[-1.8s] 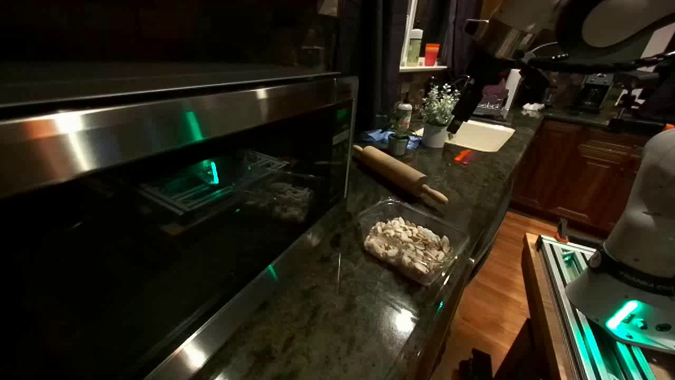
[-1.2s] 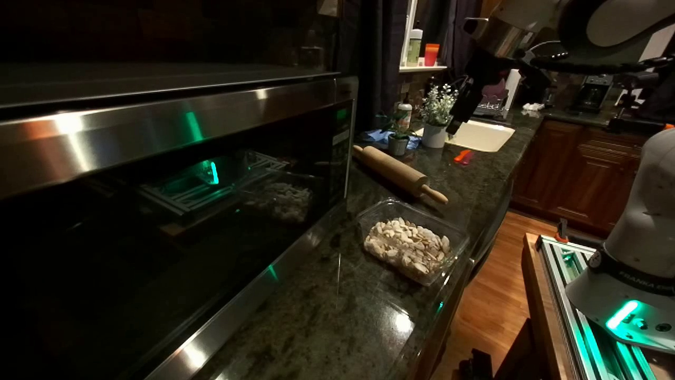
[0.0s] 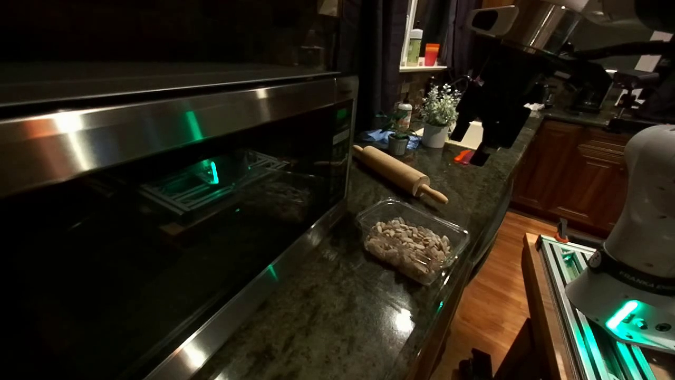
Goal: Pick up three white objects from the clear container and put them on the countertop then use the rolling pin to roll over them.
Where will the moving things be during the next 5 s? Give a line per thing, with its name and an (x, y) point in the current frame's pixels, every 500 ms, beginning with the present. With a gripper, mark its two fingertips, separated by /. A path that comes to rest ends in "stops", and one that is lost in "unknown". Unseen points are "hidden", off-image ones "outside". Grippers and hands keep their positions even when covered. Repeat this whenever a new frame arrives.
white almond slices: (412, 244) (412, 244) (412, 244) (412, 244) (409, 235) (405, 223) (403, 216) hidden hidden hidden hidden
gripper: (455, 140)/(474, 163) (445, 169)/(472, 196) (417, 208)/(446, 237) (401, 227)/(427, 254) (406, 242)/(415, 253) (405, 236)/(409, 240) (404, 189)/(407, 192) (423, 156)/(424, 158) (427, 154)/(428, 156) (430, 149)/(430, 151) (427, 149)/(425, 151)

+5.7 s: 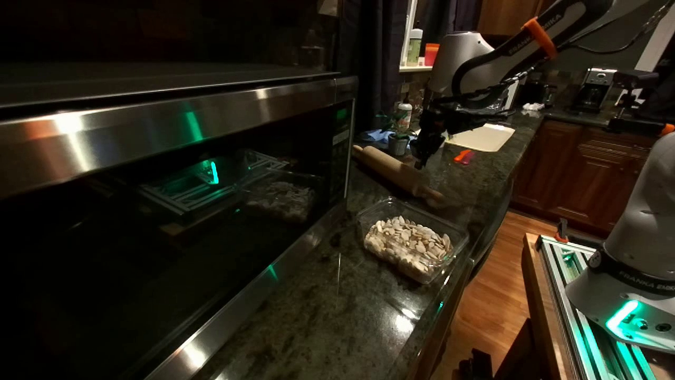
gripper: (421, 167)/(418, 168) (426, 166)/(412, 170) (434, 157)/(413, 164) (455, 167)/(433, 176) (459, 181)/(437, 190) (443, 181)/(421, 187) (444, 188)/(423, 195) (438, 199)/(430, 202) (437, 199)/(431, 202) (439, 197)/(432, 200) (441, 195)/(434, 196)

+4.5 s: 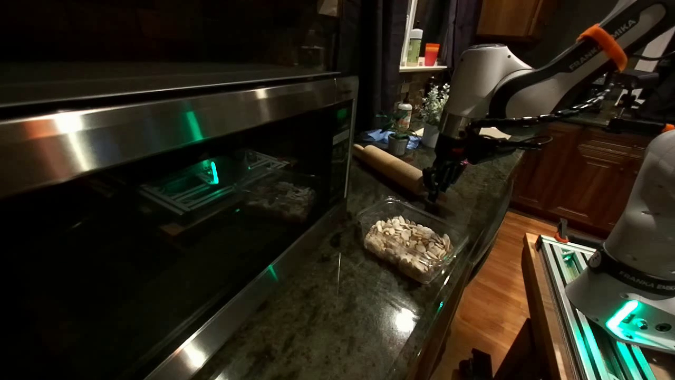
wooden rolling pin: (395, 170) (401, 168) (407, 166) (413, 166) (419, 167) (420, 168) (416, 172) (421, 177) (426, 175) (430, 173) (432, 173)
small green plant in gray pot: (398, 140) (398, 139) (399, 138) (401, 138) (408, 138) stops
gripper: (438, 198)/(432, 200) (441, 194)/(434, 196) (442, 194)/(434, 195) (446, 194)/(439, 195) (455, 196)/(447, 197) (455, 197)/(447, 198) (454, 202)/(447, 204) (467, 209)/(460, 212) (469, 207)/(460, 208) stops

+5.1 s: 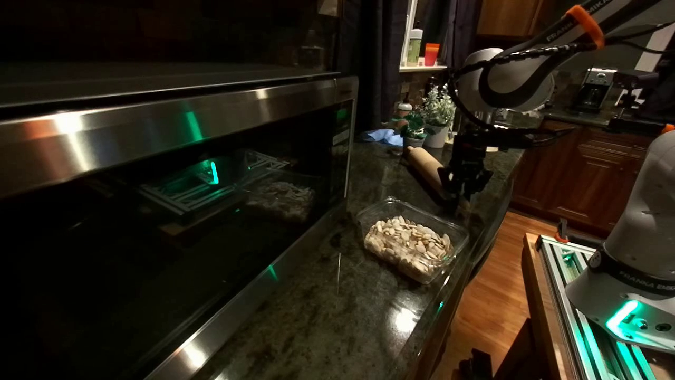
wooden rolling pin: (432, 173) (434, 173) (438, 173) (441, 173) (433, 174) (429, 174) (439, 173) (447, 172) (450, 172) (443, 173) (433, 174)
gripper: (464, 208)/(455, 208) (462, 210)/(453, 209) (459, 210)/(449, 209) (454, 210)/(443, 208) (449, 215)/(439, 212) (449, 216)/(439, 214) (454, 212)/(444, 210) (457, 208)/(446, 206) (457, 208)/(447, 206) (453, 208)/(443, 206) (452, 211)/(442, 210)

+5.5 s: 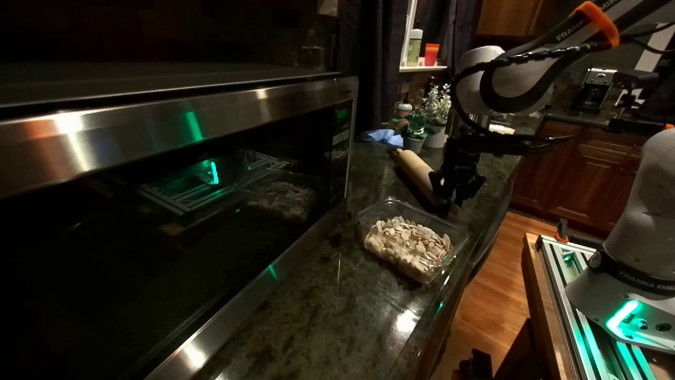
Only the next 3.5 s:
wooden rolling pin: (423, 175) (419, 179) (418, 180) (417, 181) (417, 181) (416, 182) (408, 182) (398, 183)
gripper: (455, 214)/(446, 214) (464, 214)/(456, 216) (469, 211)/(462, 214) (470, 210)/(463, 214) (474, 201)/(457, 210) (470, 165)/(446, 177) (468, 142)/(439, 148) (468, 137)/(438, 141)

